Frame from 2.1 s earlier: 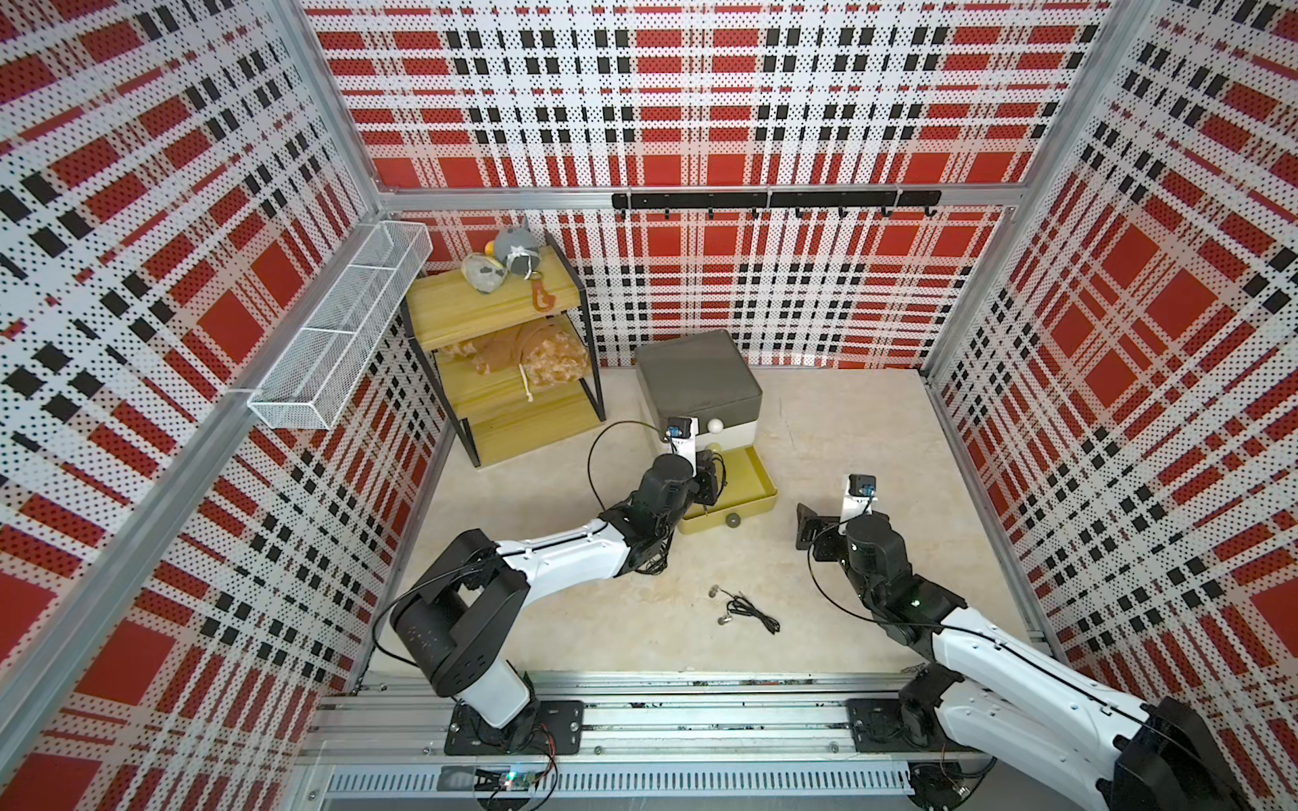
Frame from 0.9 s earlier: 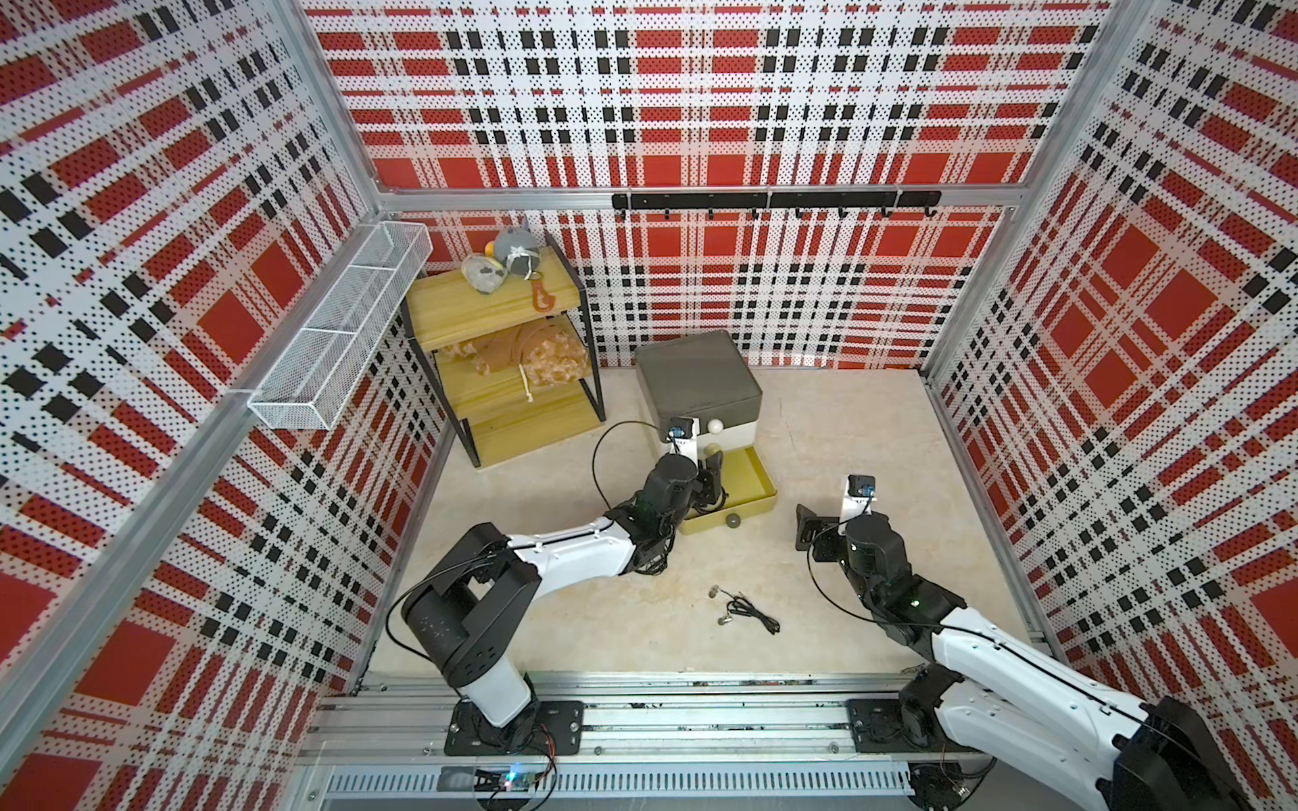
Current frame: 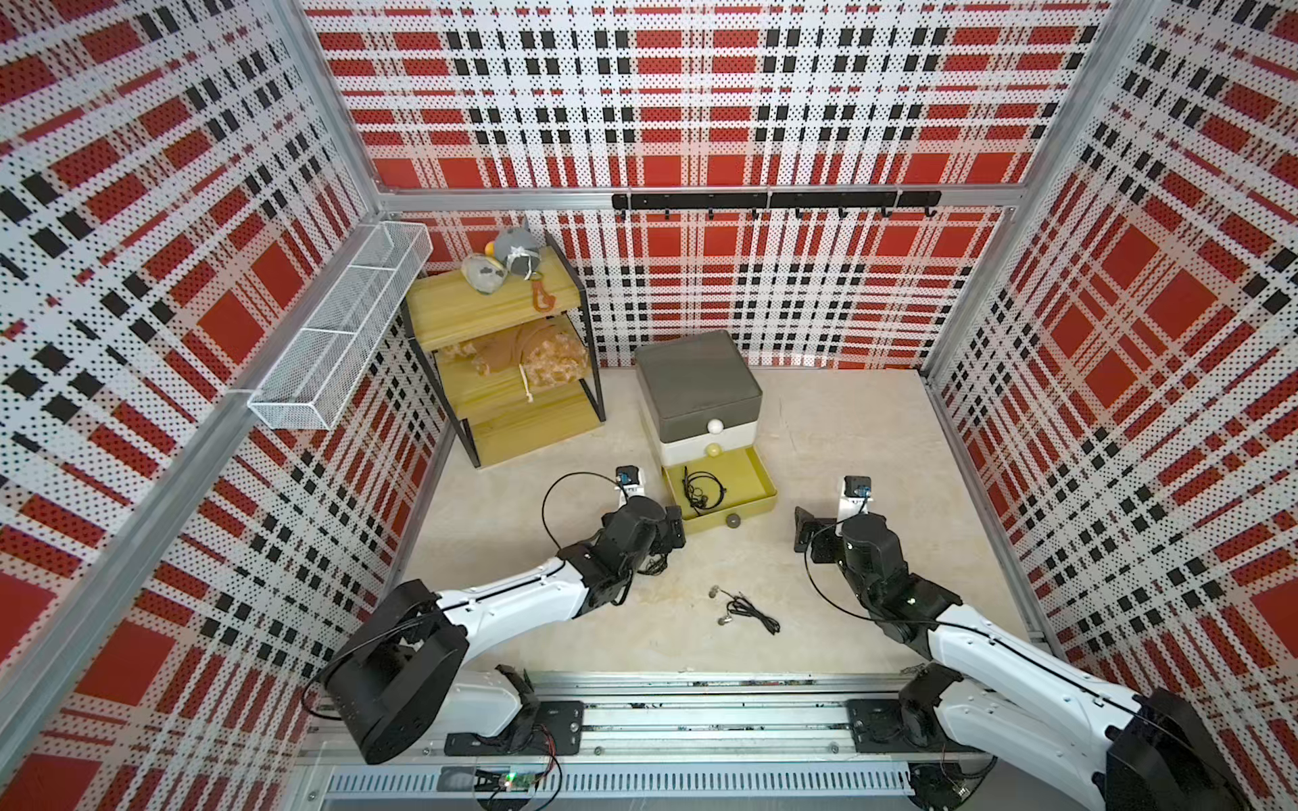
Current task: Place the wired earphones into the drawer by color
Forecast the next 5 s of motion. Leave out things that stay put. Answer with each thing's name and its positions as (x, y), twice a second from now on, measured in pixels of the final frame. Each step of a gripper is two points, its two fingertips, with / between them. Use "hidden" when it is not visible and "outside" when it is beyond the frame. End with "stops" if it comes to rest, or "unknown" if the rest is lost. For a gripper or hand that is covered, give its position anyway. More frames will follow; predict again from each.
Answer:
robot's left gripper: (635, 516)/(680, 511) (645, 538)/(686, 535) (645, 548)/(681, 545) (650, 557)/(676, 555) (654, 561)/(667, 560) (659, 559)/(662, 558) (660, 544)/(662, 543) (676, 503)/(678, 503) (708, 476)/(711, 476) stops

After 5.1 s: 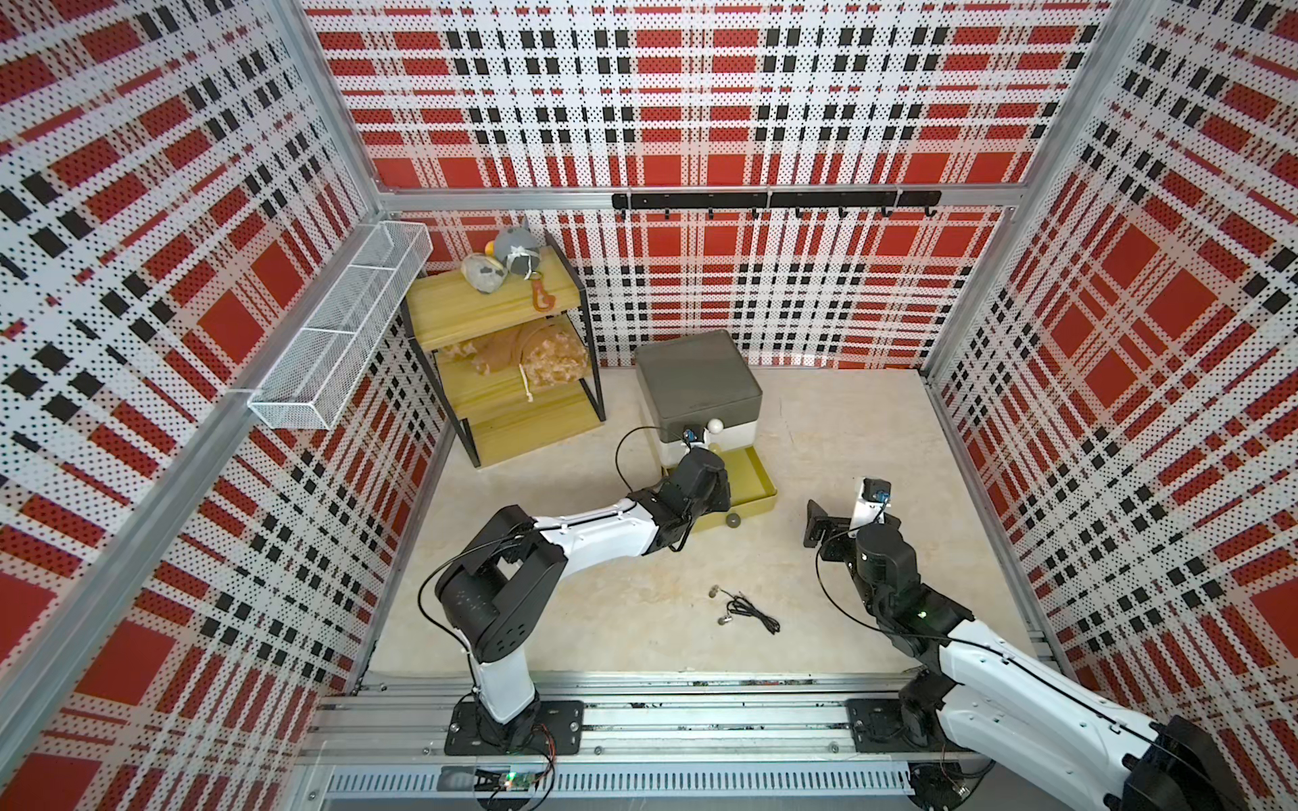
black bundled wired earphones: (744, 608) (744, 608) (744, 608) (744, 608) (744, 608) (744, 608) (744, 608) (743, 608) (741, 607) (743, 586) (747, 541)
robot's left gripper: (715, 477)/(718, 477) (703, 482)/(722, 482) (670, 484)/(715, 481) (632, 488)/(681, 485) (598, 483)/(646, 481) (592, 490)/(640, 492) stops
robot's right gripper: (810, 503)/(863, 507) (810, 504)/(863, 508) (808, 506)/(860, 509) (797, 511)/(848, 511) (779, 526)/(826, 521) (758, 563)/(800, 557) (739, 595)/(769, 584) (738, 611)/(757, 602) (741, 604)/(745, 602) (745, 584)/(747, 583) (741, 526)/(744, 526)

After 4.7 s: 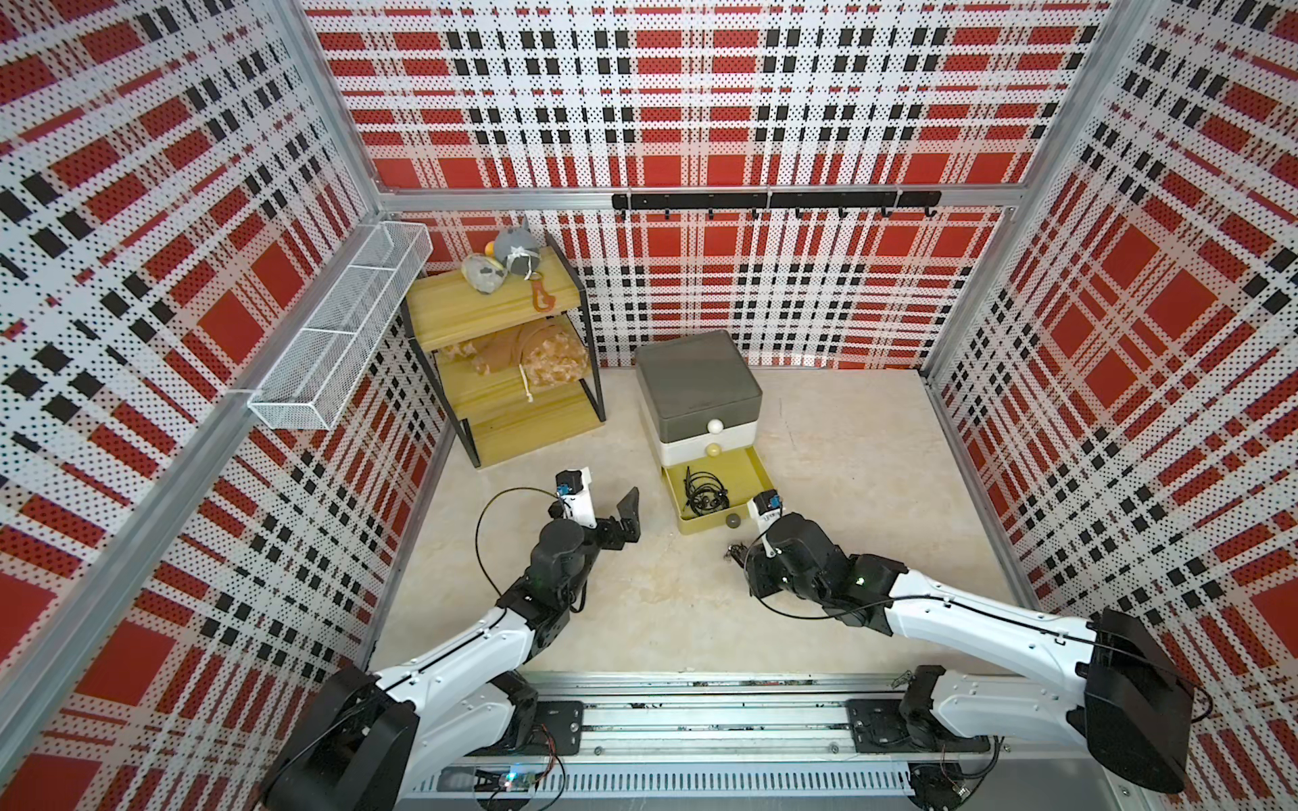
black bundled wired earphones: (746, 564) (748, 521) (741, 487) (723, 487) stops
robot's right gripper: (742, 557)/(745, 556) (749, 506)/(752, 506) (746, 474)/(749, 474) (739, 460)/(742, 461) (731, 468)/(733, 469) (712, 468)/(741, 482) (732, 480)/(770, 496) (755, 511)/(794, 527) (752, 515)/(790, 532) (740, 509)/(778, 526) (733, 503)/(770, 520)

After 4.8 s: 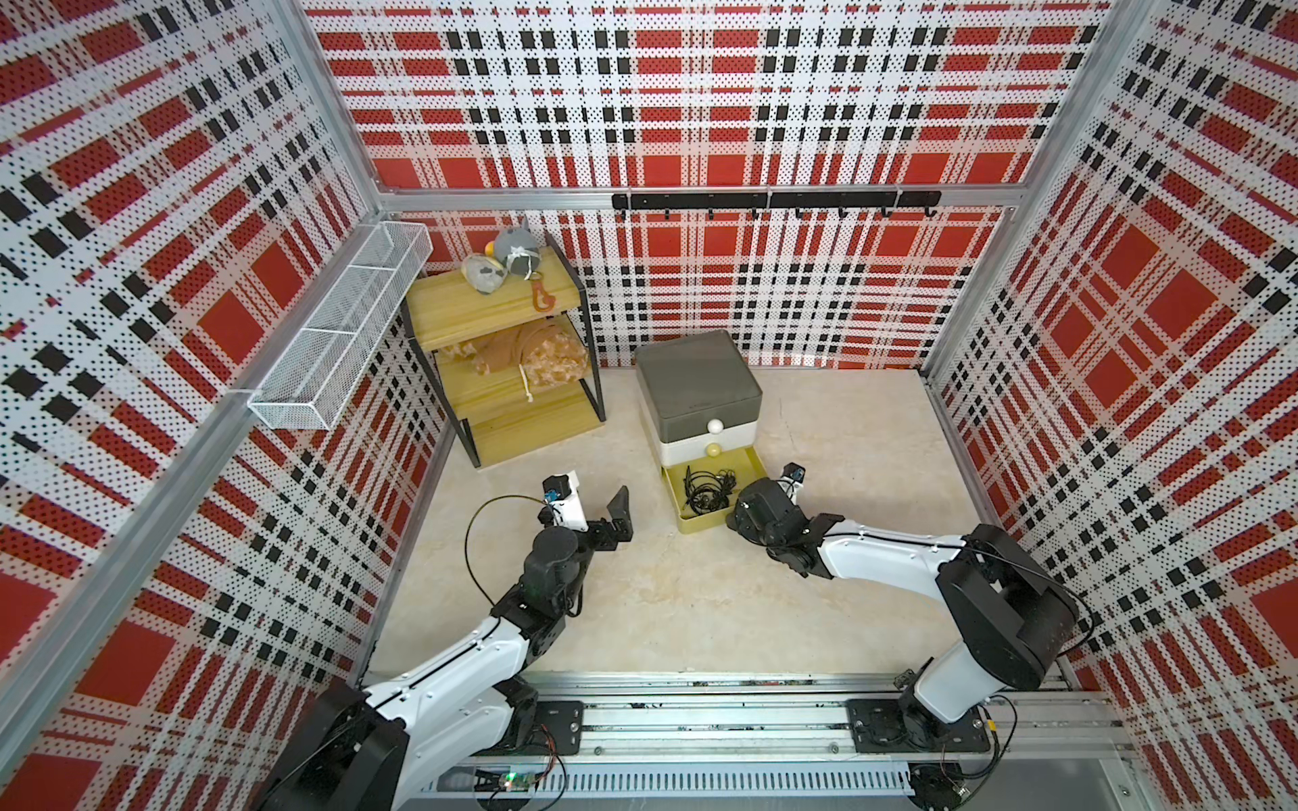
black looped wired earphones: (702, 491) (698, 482) (695, 474) (691, 467) (689, 464) hidden hidden hidden hidden hidden hidden
black coiled wired earphones: (706, 495) (701, 487) (697, 478) (693, 471) (692, 468) hidden hidden hidden hidden hidden hidden
black bundled wired earphones: (716, 487) (712, 478) (709, 471) (705, 465) (704, 462) hidden hidden hidden hidden hidden hidden
yellow drawer: (718, 487) (716, 480) (713, 472) (709, 465) (707, 460) stops
robot's left gripper: (576, 492)/(625, 490) (576, 492)/(625, 490) (576, 492)/(625, 490) (575, 492)/(625, 490) (575, 492)/(625, 490) (575, 492)/(625, 490) (575, 493)/(624, 490) (575, 493)/(624, 491) (574, 493)/(624, 491) (563, 491)/(614, 492) (531, 487)/(587, 481)
robot's right gripper: (737, 507)/(774, 524) (729, 499)/(765, 517) (725, 486)/(760, 505) (723, 475)/(755, 494) (721, 467)/(752, 486) (717, 459)/(747, 478) (715, 456)/(745, 475) (718, 459)/(747, 477) (736, 464)/(770, 478) (803, 462)/(844, 475) (841, 468)/(892, 479)

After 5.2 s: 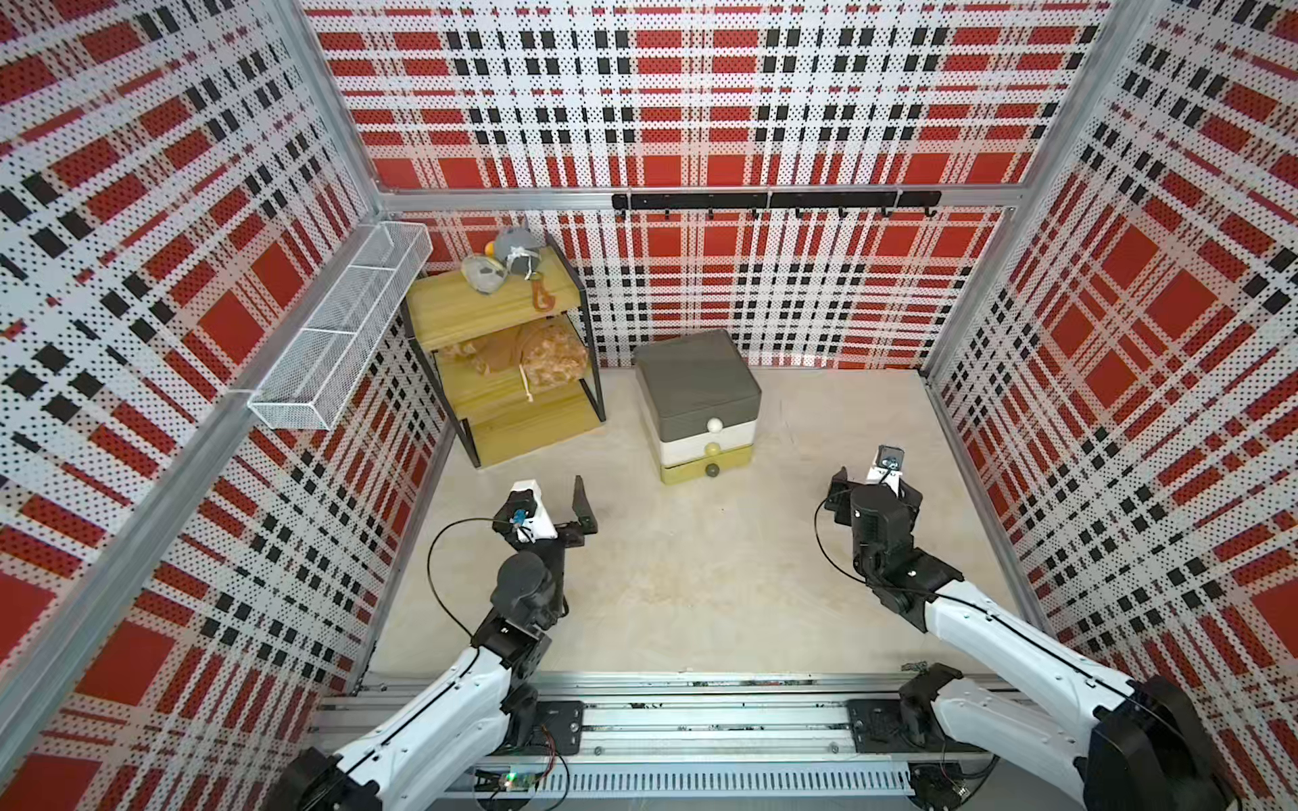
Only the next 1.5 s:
robot's left gripper: (522, 486)/(580, 479) (483, 488)/(538, 475) (505, 477)/(557, 470) (505, 476)/(557, 469)
robot's right gripper: (843, 470)/(896, 481) (870, 483)/(925, 503) (871, 481)/(925, 495) (865, 476)/(915, 486)

